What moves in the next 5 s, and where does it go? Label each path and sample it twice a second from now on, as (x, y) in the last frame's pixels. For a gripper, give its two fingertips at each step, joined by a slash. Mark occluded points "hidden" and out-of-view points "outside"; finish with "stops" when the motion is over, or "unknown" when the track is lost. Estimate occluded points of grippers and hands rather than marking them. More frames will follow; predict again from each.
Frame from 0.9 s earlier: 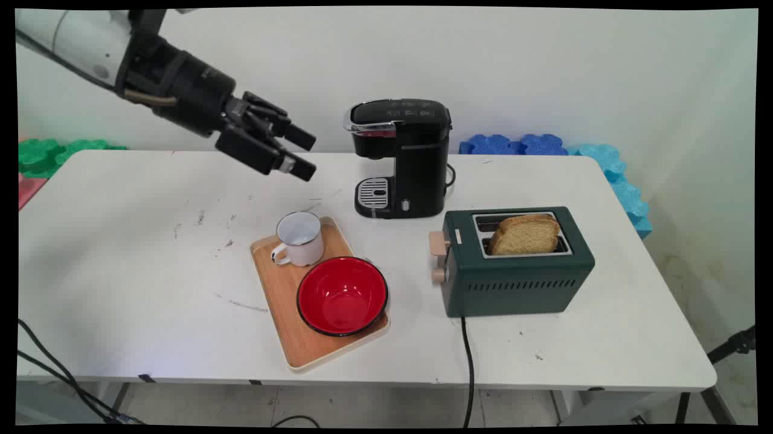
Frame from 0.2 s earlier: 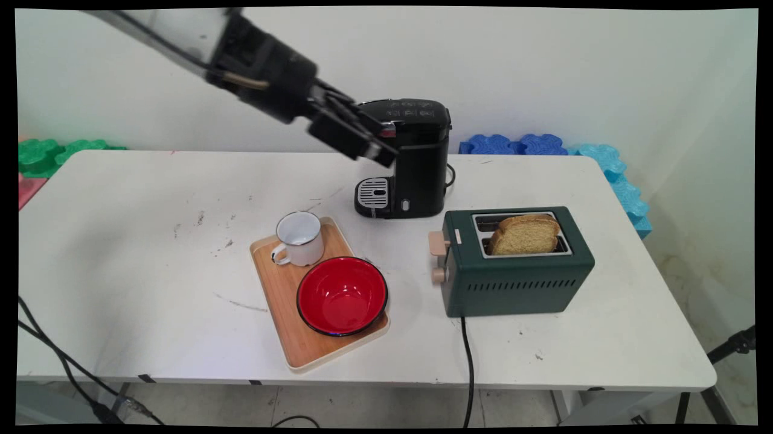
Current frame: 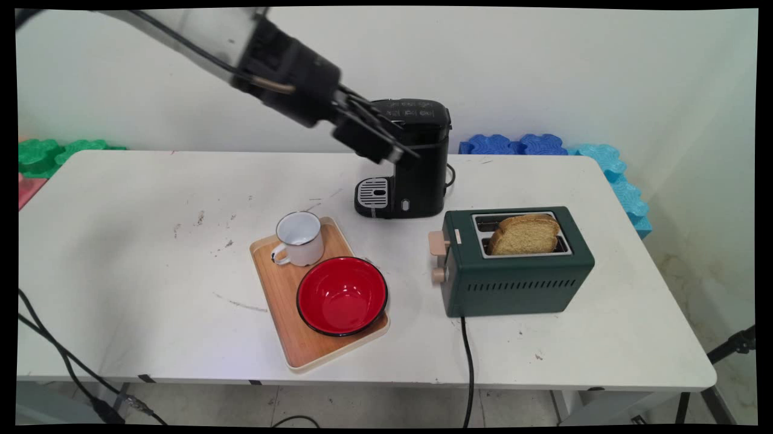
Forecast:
robot gripper: (414, 164)/(413, 147) (457, 187)/(454, 180) (466, 214)/(465, 209) (452, 219)/(453, 215) (442, 224)/(444, 220) (439, 231)/(442, 227) (438, 235)/(441, 231) (435, 238)/(437, 235) (432, 242)/(435, 239) (435, 245)/(437, 241) (435, 250)/(437, 246)

